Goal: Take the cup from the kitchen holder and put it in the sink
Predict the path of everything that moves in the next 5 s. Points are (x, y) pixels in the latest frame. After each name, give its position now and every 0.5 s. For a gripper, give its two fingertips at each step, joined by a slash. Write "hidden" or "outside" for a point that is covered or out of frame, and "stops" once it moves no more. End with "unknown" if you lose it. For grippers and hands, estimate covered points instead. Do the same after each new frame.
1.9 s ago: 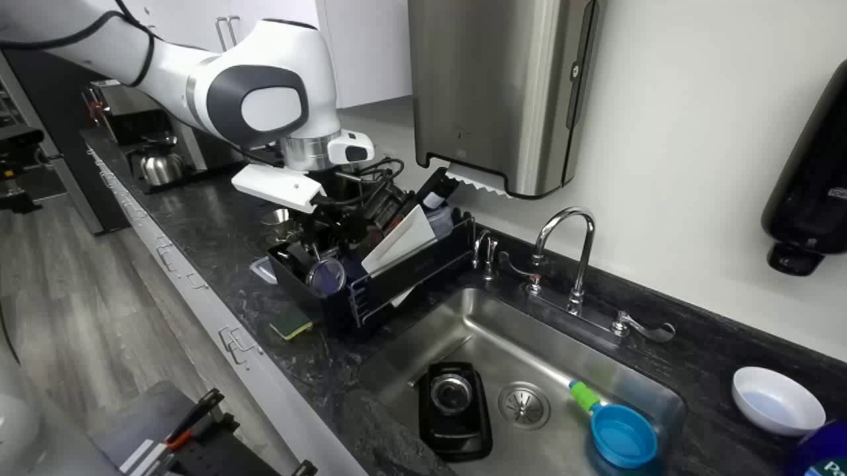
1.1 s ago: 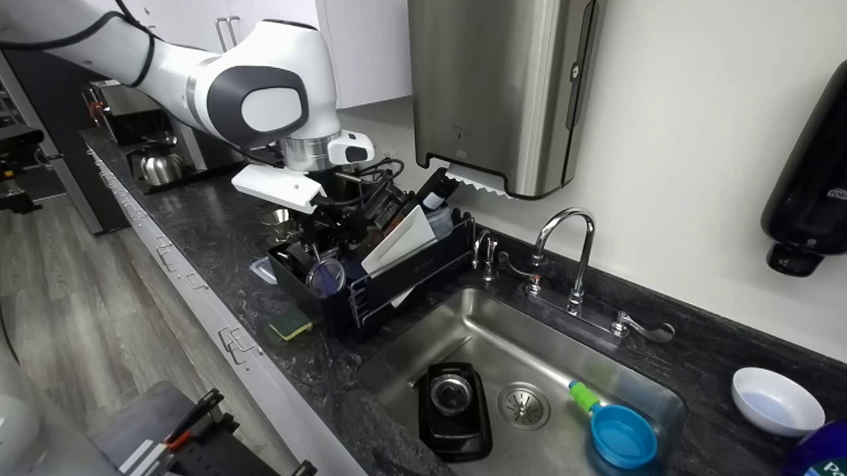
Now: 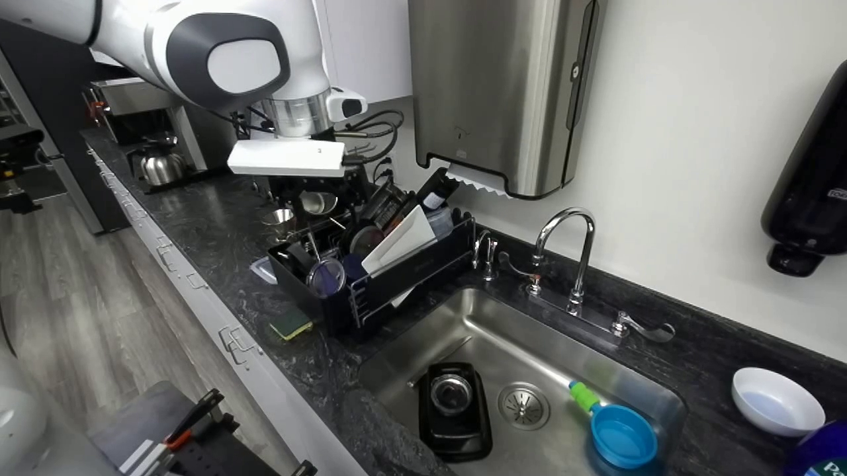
gripper: (357, 219)/(307, 219) (359, 215)/(310, 224) (356, 204)/(311, 215) (356, 204)/(311, 215) (348, 202)/(309, 216) (336, 200)/(300, 215) (325, 193)/(290, 206) (324, 190)/(288, 202) (325, 195)/(289, 206) (320, 211)/(283, 221) (317, 196)/(278, 206)

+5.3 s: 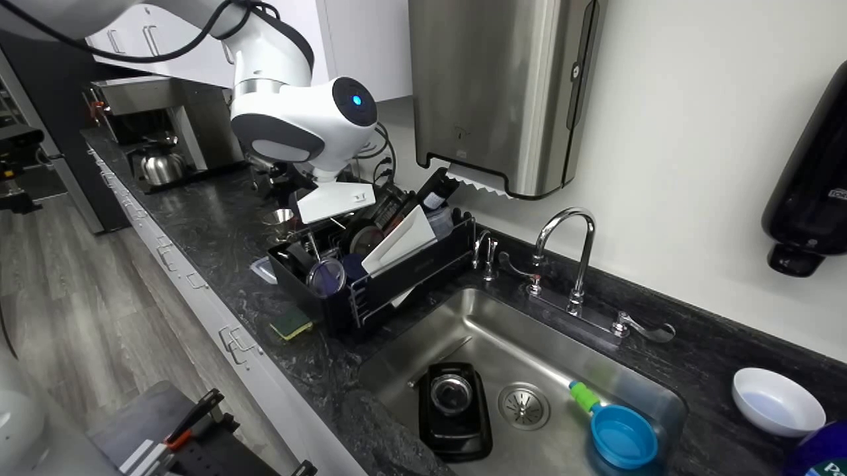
gripper: (314, 190)/(275, 201) (315, 193)/(275, 204) (315, 193)/(277, 204) (314, 193)/(277, 205) (306, 199)/(289, 204) (301, 202)/(298, 203) (300, 203)/(297, 204) (286, 209)/(284, 210) (278, 219)/(275, 220) (298, 221)/(296, 223) (306, 220)/(303, 222)

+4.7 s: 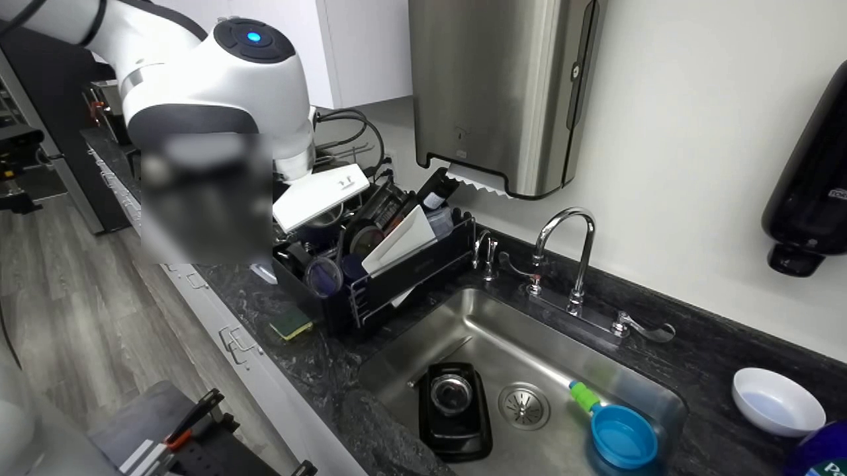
dark blue steel mug: (323, 222) (325, 217) (328, 203) (343, 186) (388, 205) (444, 245) (472, 278) (485, 310) (502, 342) (516, 357) (516, 357)
gripper: (303, 221)/(300, 223) (307, 219)/(304, 221) (307, 203)/(304, 204) (317, 182)/(314, 184) (366, 199)/(362, 201) (424, 236)/(420, 237) (454, 270)/(450, 270) (467, 299)/(464, 299) (485, 329)/(482, 329) (499, 342)/(495, 342) (498, 341)/(494, 340)

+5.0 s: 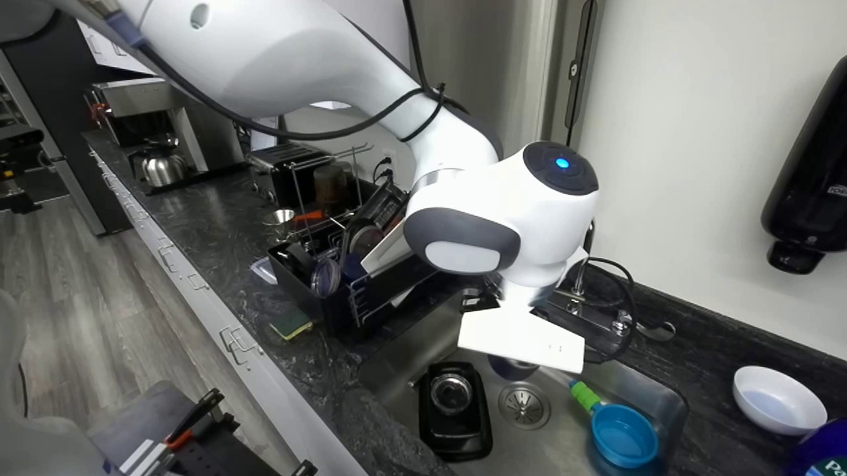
dark blue steel mug: (516, 357) (527, 366) (554, 389) (574, 412) (578, 424) (567, 441) (560, 451) stops
gripper: (498, 341)/(494, 340) (509, 348)/(505, 347) (534, 373)/(530, 372) (555, 393)/(552, 392) (557, 402)/(553, 402) (545, 423)/(541, 422) (541, 439)/(538, 438) (546, 437)/(534, 434) (579, 437)/(539, 426) (587, 431)/(527, 416) (526, 384)/(468, 363)

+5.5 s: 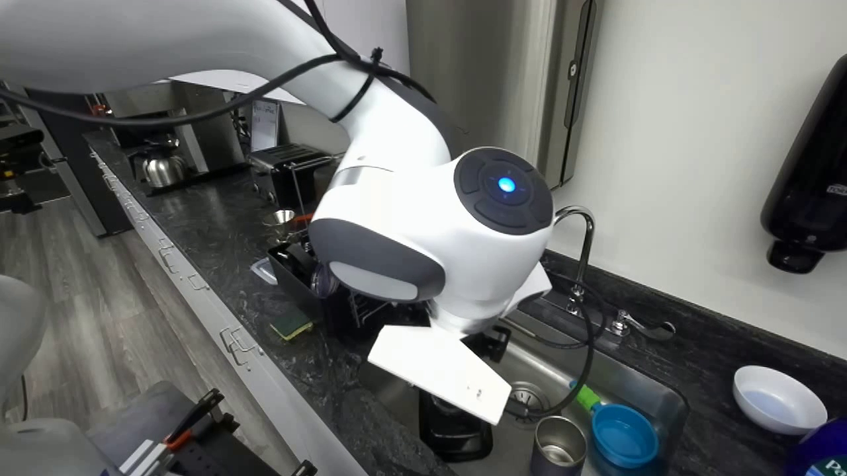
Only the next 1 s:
gripper: (474, 354)/(420, 330) (454, 345)/(404, 319) (463, 333)/(421, 304)

